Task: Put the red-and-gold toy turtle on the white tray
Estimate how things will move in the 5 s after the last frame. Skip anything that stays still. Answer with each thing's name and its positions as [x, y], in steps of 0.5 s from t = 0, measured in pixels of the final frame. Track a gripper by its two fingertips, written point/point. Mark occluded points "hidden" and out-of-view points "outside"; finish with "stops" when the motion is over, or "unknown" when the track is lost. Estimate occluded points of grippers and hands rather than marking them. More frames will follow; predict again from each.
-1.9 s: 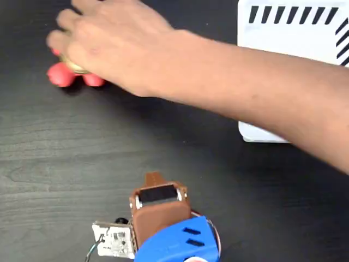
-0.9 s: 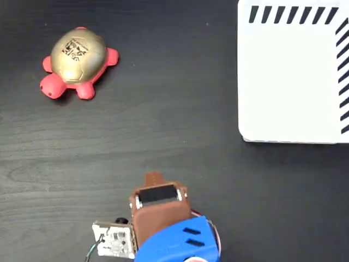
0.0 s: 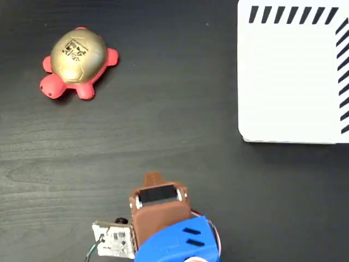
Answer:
robot gripper: [154, 173]/[152, 177] [154, 173]/[152, 177] [154, 173]/[152, 177] [154, 173]/[152, 177] [149, 171]/[148, 175] [133, 149]/[132, 153] [113, 101]/[110, 105] [104, 62]/[89, 68] [101, 50]/[67, 61] [99, 50]/[59, 61] [100, 52]/[59, 63]

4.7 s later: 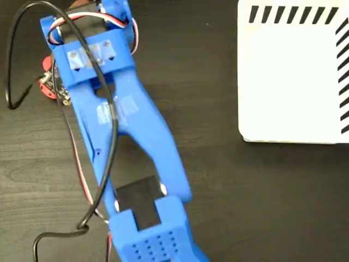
red-and-gold toy turtle: [79, 62] [79, 62] [79, 62] [78, 59] [76, 51] [74, 43] [82, 25] [166, 21] [254, 19] [292, 31] [293, 55]
robot gripper: [99, 50]/[58, 61] [100, 53]/[59, 64] [100, 55]/[60, 66] [99, 53]/[60, 64] [98, 45]/[58, 56] [98, 36]/[56, 47] [107, 17]/[63, 29] [192, 17]/[144, 23] [278, 15]/[234, 23] [310, 21]/[279, 44] [310, 41]/[281, 69]

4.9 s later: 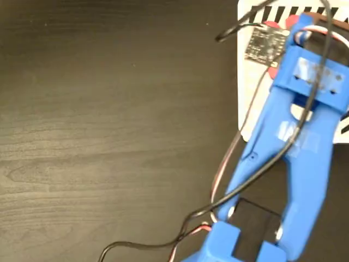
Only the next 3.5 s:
red-and-gold toy turtle: [293, 52] [293, 61] [291, 61] [289, 60] stops
robot gripper: [309, 39]/[281, 66] [311, 45]/[280, 78] [284, 45]/[255, 71] [256, 45]/[228, 63] [228, 45]/[201, 55] [168, 120]/[161, 125] [156, 158]/[154, 162] [156, 173]/[154, 177]

